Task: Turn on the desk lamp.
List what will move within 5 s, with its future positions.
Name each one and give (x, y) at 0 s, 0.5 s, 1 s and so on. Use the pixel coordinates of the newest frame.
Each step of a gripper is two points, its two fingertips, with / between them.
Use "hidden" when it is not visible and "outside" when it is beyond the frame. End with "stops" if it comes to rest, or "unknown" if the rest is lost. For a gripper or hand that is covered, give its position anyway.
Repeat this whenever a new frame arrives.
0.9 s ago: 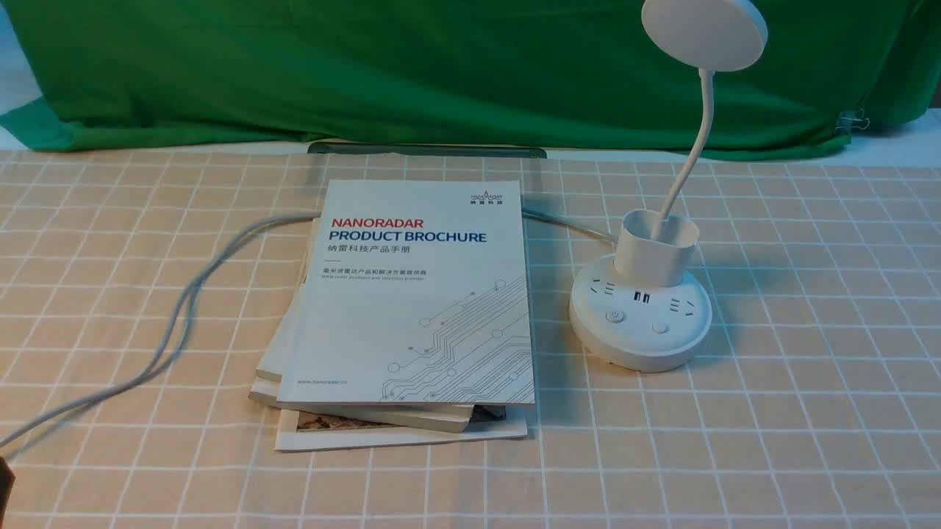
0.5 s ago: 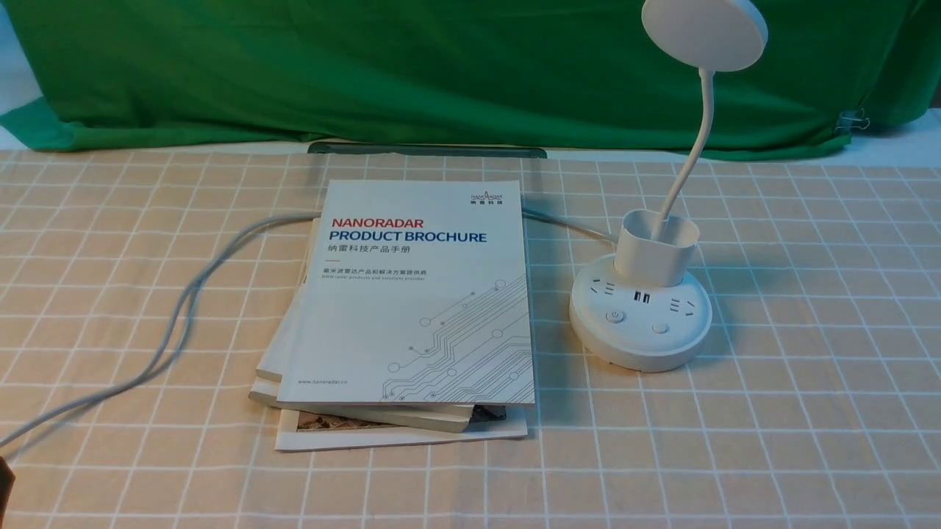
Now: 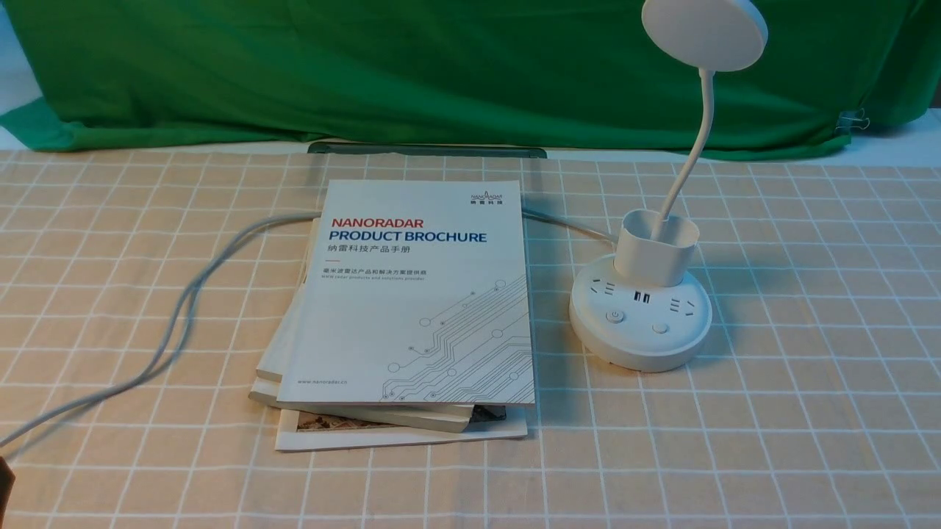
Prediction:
robot's right gripper: outside outside outside outside outside outside (757, 313)/(760, 311) (689, 311)/(691, 309) (670, 317)/(672, 315) (659, 326)/(661, 324) (663, 327)/(666, 325)

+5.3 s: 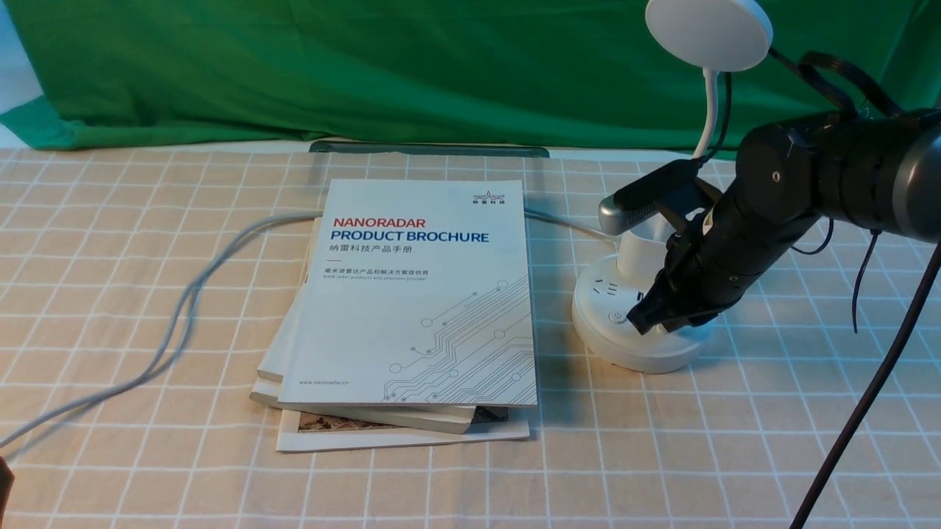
robot's right gripper: (666, 320)/(669, 318) (664, 323)/(666, 321) (665, 323)/(668, 321) (779, 247)/(783, 245) outside outside outside outside outside stops

